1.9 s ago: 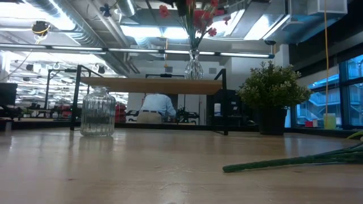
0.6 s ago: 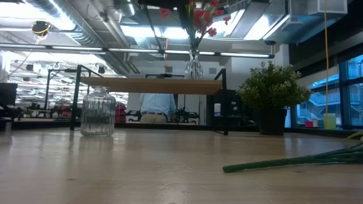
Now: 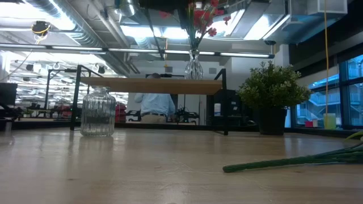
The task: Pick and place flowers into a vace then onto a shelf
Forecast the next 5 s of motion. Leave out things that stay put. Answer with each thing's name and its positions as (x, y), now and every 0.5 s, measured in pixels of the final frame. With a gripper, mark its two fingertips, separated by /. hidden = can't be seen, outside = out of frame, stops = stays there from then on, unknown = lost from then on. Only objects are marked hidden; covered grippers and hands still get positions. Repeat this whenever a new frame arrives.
ribbed glass vase: (98, 112) (98, 112) (98, 112) (99, 112) (106, 112) stops
blue flower bunch: (139, 5) (118, 6) (106, 13) (105, 25) (104, 39) (101, 52) (98, 55) stops
white flower bunch: (346, 154) (346, 154) (346, 154) (346, 154) (346, 154) (346, 154) (346, 154) (346, 154) (346, 154) (346, 154) (343, 132)
robot's left gripper: outside outside outside outside outside outside outside outside outside outside (197, 1)/outside
robot's right gripper: (140, 3)/(140, 3) outside (104, 4)/(104, 5) (105, 22)/(106, 22) (102, 40)/(102, 40) (102, 58)/(104, 61) (106, 69)/(115, 79) (156, 58)/(160, 69) (313, 49)/(285, 65) outside/(337, 109) outside

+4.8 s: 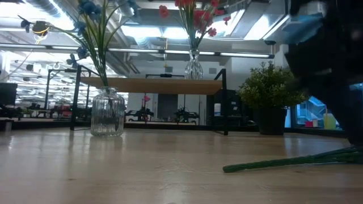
white flower bunch: (346, 154) (337, 99) (313, 51) (267, 21) (252, 7) (250, 9) (250, 20) hidden hidden hidden hidden
robot's left gripper: outside (201, 18)/(203, 5) (194, 16)/(189, 10) (149, 28)/(142, 32) (144, 30)/(141, 31) (142, 21)/(141, 21) (135, 25)/(134, 25) outside outside outside outside
robot's right gripper: outside/(362, 149) outside (362, 74)/(361, 74) outside/(234, 0) outside (232, 7)/(232, 8) (242, 8)/(240, 20) outside outside outside outside

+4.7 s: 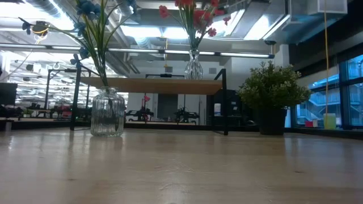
ribbed glass vase: (108, 112) (108, 112) (108, 112) (108, 112) (108, 112) (108, 112) (108, 112) (109, 112) (113, 112) (117, 112) (121, 113)
blue flower bunch: (98, 56) (98, 56) (98, 56) (97, 56) (97, 56) (95, 57) (92, 57) (94, 57) (99, 58) (103, 59) (107, 59)
white flower bunch: hidden hidden hidden hidden hidden (146, 14) (139, 17) (138, 22) (134, 34) (129, 46) (128, 53)
robot's right gripper: outside outside outside outside outside outside (137, 6)/(137, 6) (137, 13)/(137, 13) (131, 26)/(131, 26) (126, 48)/(126, 48) (126, 62)/(127, 63)

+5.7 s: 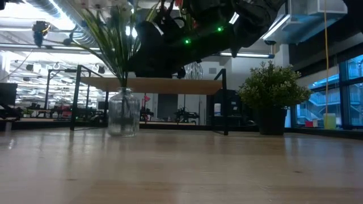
ribbed glass vase: (124, 113) (126, 113) (126, 113) (126, 113) (126, 113) (126, 113) (126, 113) (126, 113) (126, 113) (127, 113) (130, 106)
blue flower bunch: (109, 60) (113, 62) (113, 62) (113, 62) (113, 62) (113, 62) (113, 62) (114, 62) (116, 62) (118, 61) (123, 53)
white flower bunch: (121, 56) (117, 54) (117, 54) (117, 54) (117, 54) (117, 54) (117, 54) (122, 54) (129, 55) (135, 55) (140, 48)
robot's left gripper: outside outside outside (56, 14)/(45, 3) (66, 17)/(58, 7) (67, 14)/(59, 3) (68, 13)/(60, 2) (84, 67)/(83, 63) (112, 80)/(115, 77) (119, 93)/(128, 94) (126, 93)/(136, 95)
robot's right gripper: (123, 70)/(136, 75) (154, 84)/(168, 89) (213, 37)/(213, 56) (245, 10)/(237, 42) (244, 10)/(237, 43) (245, 10)/(237, 43) (244, 10)/(237, 43) (244, 10)/(237, 43) (244, 10)/(237, 43) (244, 10)/(237, 43) (243, 7)/(236, 41)

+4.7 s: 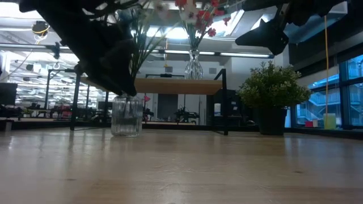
ribbed glass vase: (127, 113) (131, 102) (136, 91) (136, 74) (131, 47) (130, 54) (131, 61) (134, 66) (135, 68) (134, 67) (132, 65)
blue flower bunch: (119, 61) (125, 48) (131, 35) (133, 22) (129, 8) (128, 14) (129, 22) (132, 31) (133, 34) (132, 32) (129, 31)
white flower bunch: (138, 56) (141, 43) (145, 30) (144, 18) (136, 6) (137, 11) (138, 19) (142, 28) (143, 30) (141, 29) (136, 27)
robot's left gripper: (123, 95)/(132, 97) (126, 94)/(136, 95) (127, 94)/(135, 95) (137, 40)/(143, 37) (131, 20)/(136, 19) (131, 40)/(136, 40) (132, 49)/(138, 49) (133, 56)/(139, 57) (132, 58)/(139, 58) (133, 58)/(140, 57) (127, 54)/(135, 51)
robot's right gripper: (244, 8)/(237, 42) (243, 7)/(236, 40) (243, 6)/(236, 40) (242, 5)/(236, 41) outside/(232, 31) outside/(229, 24) stops

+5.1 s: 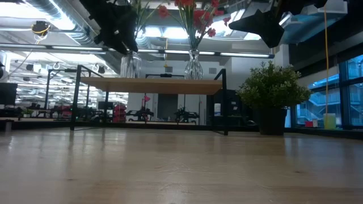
white flower bunch: (136, 27) (132, 27) (126, 27) stops
robot's left gripper: (128, 53)/(136, 50) (116, 51)/(123, 48) (95, 36)/(101, 31) (77, 10)/outside (84, 8)/outside (83, 18)/(82, 9) (93, 31)/(93, 25) (99, 45)/(99, 39) (99, 56)/(100, 52) stops
robot's right gripper: outside/(230, 26) outside/(230, 27) outside/(232, 24) outside outside outside outside outside/(287, 16) (279, 37)/(277, 55) (275, 56)/(278, 68) (275, 57)/(277, 69)

